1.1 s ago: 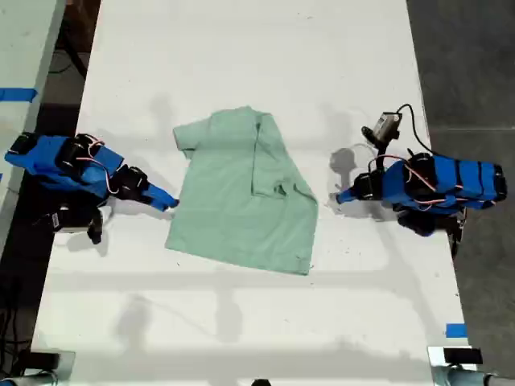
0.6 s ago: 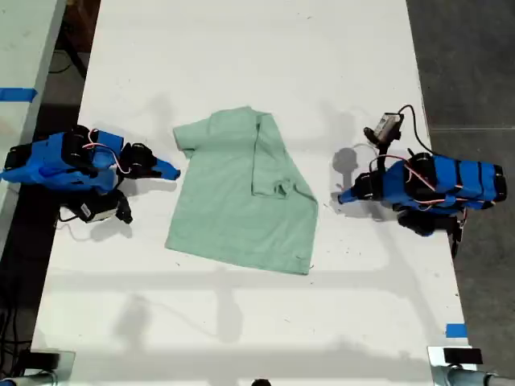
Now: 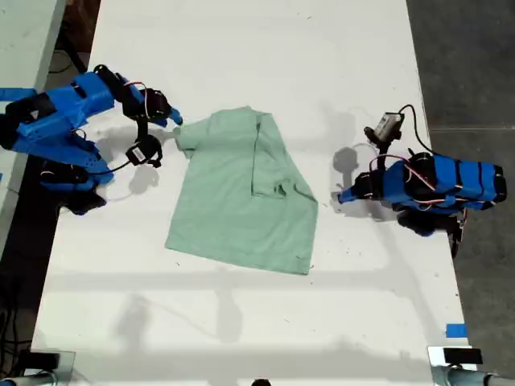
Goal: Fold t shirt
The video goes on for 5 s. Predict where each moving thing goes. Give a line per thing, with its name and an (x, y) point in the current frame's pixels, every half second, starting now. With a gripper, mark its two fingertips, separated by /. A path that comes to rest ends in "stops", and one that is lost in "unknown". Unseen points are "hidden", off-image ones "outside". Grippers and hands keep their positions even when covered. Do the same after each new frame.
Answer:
green t-shirt: (243, 195) (244, 199) (246, 202) (247, 205) stops
robot's left gripper: (175, 118)/(183, 117) (186, 128)/(193, 128) (208, 122)/(209, 122) (257, 174)/(260, 175) (220, 146)/(221, 146) (182, 181)/(182, 181) stops

